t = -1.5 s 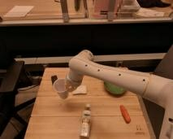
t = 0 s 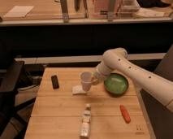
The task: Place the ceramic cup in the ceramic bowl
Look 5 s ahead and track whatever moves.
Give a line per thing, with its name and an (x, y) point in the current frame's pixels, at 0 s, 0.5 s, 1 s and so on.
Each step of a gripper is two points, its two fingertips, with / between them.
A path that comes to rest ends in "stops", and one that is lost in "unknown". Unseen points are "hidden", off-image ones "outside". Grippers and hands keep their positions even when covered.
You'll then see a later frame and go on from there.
white ceramic cup: (86, 81) (92, 80) (96, 79) (100, 78) (103, 77) (105, 76) (108, 75) (111, 74) (112, 75) stops
robot's right gripper: (93, 84)/(91, 83) (97, 83)/(95, 82) (101, 82)/(99, 81) (105, 82)/(103, 81) (108, 82)/(106, 80) (110, 81)/(109, 79) (113, 80)/(111, 78) (116, 79)/(114, 78) (117, 79)/(115, 78) stops

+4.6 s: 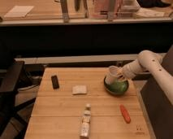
white ceramic cup: (112, 75) (112, 75) (113, 75) (113, 76) (113, 76) (114, 76) (114, 76) (114, 76) (114, 76) (114, 78) (115, 81)
robot's right gripper: (117, 80)/(116, 78) (117, 80)/(116, 79) (117, 81)/(115, 78) (118, 81)/(116, 78) (118, 82)/(116, 78) (119, 83)/(115, 77) (119, 83)/(115, 77) (119, 83)/(115, 77) (120, 83)/(115, 77) (121, 84)/(114, 75) (121, 84)/(114, 75)

